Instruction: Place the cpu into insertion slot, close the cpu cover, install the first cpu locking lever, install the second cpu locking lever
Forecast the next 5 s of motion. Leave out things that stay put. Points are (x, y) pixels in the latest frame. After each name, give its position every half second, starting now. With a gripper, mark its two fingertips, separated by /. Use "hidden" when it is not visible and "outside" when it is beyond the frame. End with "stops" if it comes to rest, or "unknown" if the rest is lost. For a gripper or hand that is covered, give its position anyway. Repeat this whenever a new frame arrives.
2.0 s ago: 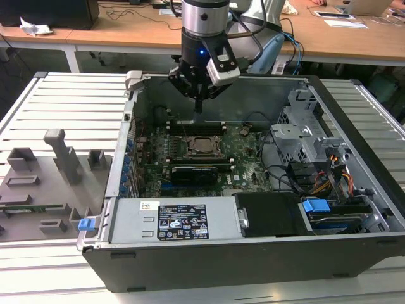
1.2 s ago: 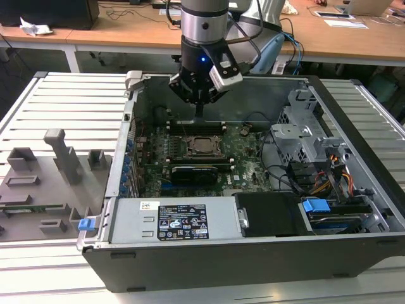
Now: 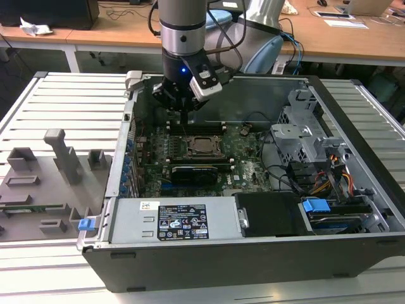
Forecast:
gripper: (184, 124)/(184, 124) (178, 125)/(178, 125) (176, 126)/(176, 126) (175, 126)/(175, 126) (174, 126)/(174, 126) (174, 124)/(173, 124) (174, 123)/(173, 123) (175, 122)/(175, 122) stops

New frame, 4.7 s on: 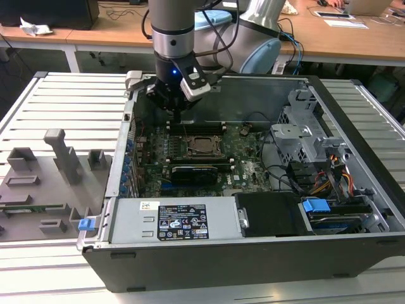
metal cpu locking lever: (185, 129) (185, 129) (185, 129) (185, 129) (186, 129) (188, 129) (189, 129) (191, 129) (193, 129) (196, 130) (199, 131)
gripper: (177, 122)/(177, 122) (178, 122)/(178, 122) (179, 122)/(178, 122) (179, 122)/(179, 122) (180, 122)/(179, 122) (181, 122)/(180, 122) (183, 122)/(182, 122) (185, 122)/(185, 122) (187, 123)/(187, 123) stops

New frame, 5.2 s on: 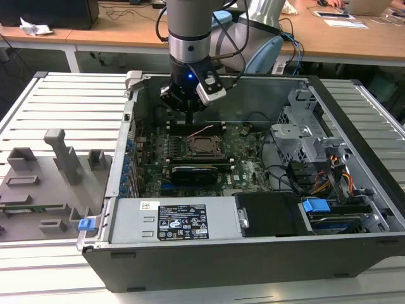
gripper: (189, 123)/(189, 123) (189, 123)/(189, 123) (189, 124)/(189, 124) (191, 125)/(191, 125) (193, 126)/(193, 126) (195, 126)/(195, 126) (195, 126)/(195, 126) (197, 127)/(197, 127) (201, 127)/(201, 128) stops

